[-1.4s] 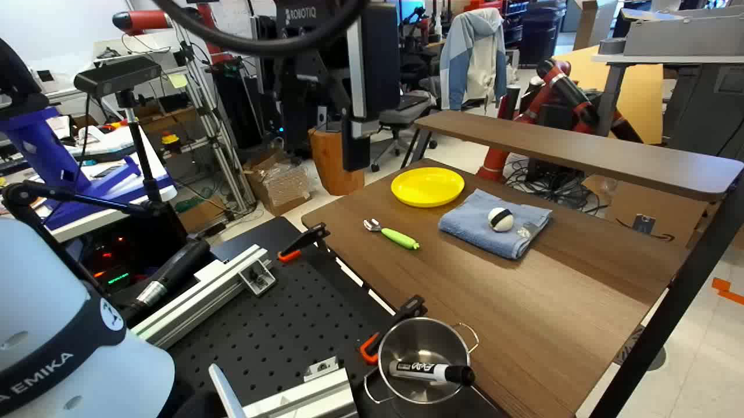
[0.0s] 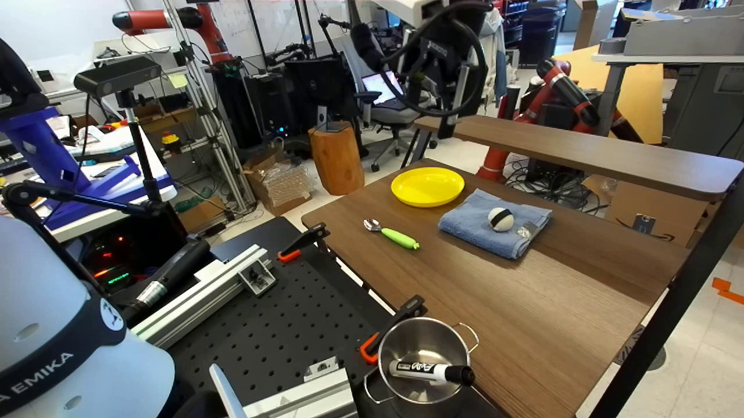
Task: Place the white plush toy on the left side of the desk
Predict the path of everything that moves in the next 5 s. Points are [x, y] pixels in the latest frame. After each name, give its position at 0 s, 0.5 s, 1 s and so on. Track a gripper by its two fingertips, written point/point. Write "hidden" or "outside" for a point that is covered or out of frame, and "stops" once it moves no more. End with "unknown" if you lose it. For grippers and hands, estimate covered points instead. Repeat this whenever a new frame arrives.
white plush toy with black stripe: [501, 219] [501, 219] [501, 219] [501, 219] [501, 219] [501, 219] [501, 219] [485, 210] [464, 197] [431, 194] [395, 195]
gripper: [444, 137]/[413, 109] [487, 170]/[463, 141] [509, 192]/[489, 164] [515, 207]/[499, 179] [515, 218]/[498, 192] [515, 230]/[499, 204] [508, 230]/[499, 216] [504, 223]/[501, 217] [480, 201]/[477, 196] [409, 202]/[406, 198] [377, 201]/[374, 198]

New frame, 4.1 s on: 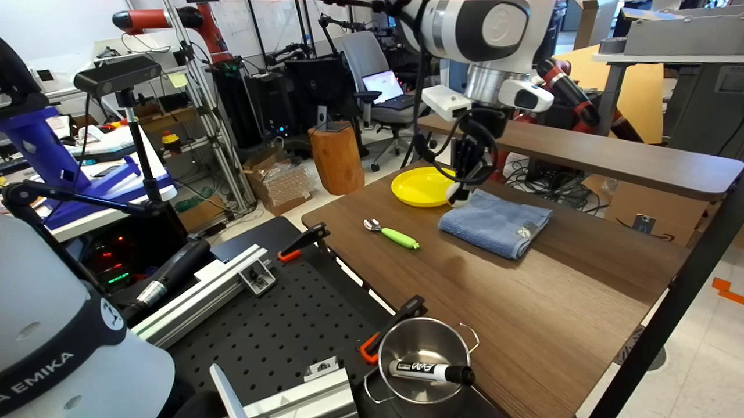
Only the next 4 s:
white plush toy with black stripe: [458, 194] [422, 194] [386, 195] [360, 199] stops
gripper: [461, 199]/[457, 195] [397, 202]/[394, 199] [374, 199]/[371, 196] [362, 200]/[360, 198] [359, 211]/[356, 208] [366, 206]/[359, 198] [367, 198]/[353, 184] [349, 174]/[336, 160] [346, 172]/[333, 157]

